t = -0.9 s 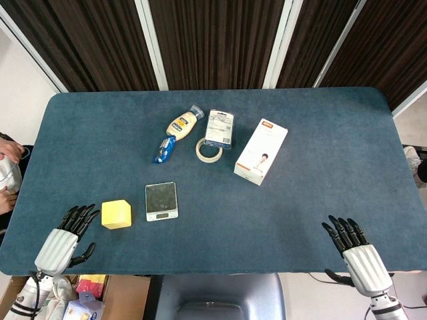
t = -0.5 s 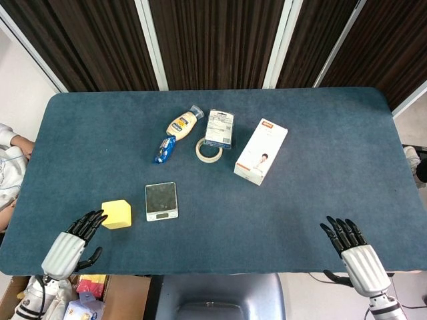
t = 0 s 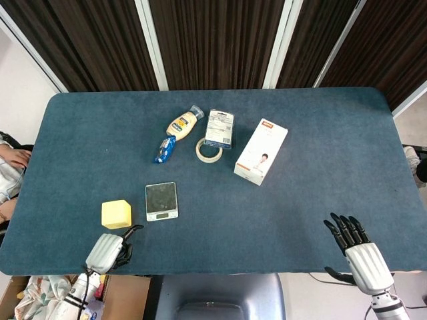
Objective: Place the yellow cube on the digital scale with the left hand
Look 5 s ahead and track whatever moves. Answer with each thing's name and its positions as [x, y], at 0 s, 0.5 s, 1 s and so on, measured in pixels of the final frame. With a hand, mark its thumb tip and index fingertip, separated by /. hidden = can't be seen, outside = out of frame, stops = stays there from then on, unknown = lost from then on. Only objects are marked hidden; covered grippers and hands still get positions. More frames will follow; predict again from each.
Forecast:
yellow cube: [116, 214] [116, 214] [116, 214] [116, 214] [116, 214] [116, 214] [116, 214] [116, 214] [116, 212] [120, 204] [144, 196]
left robot hand: [130, 245]/[143, 227] [140, 239]/[151, 218] [140, 235]/[151, 215] [138, 237]/[149, 217] [138, 238]/[149, 218] [139, 239]/[151, 218] [139, 237]/[151, 217] [130, 226]/[137, 197] [116, 225]/[122, 195] [118, 216]/[121, 189] [142, 208]/[146, 181]

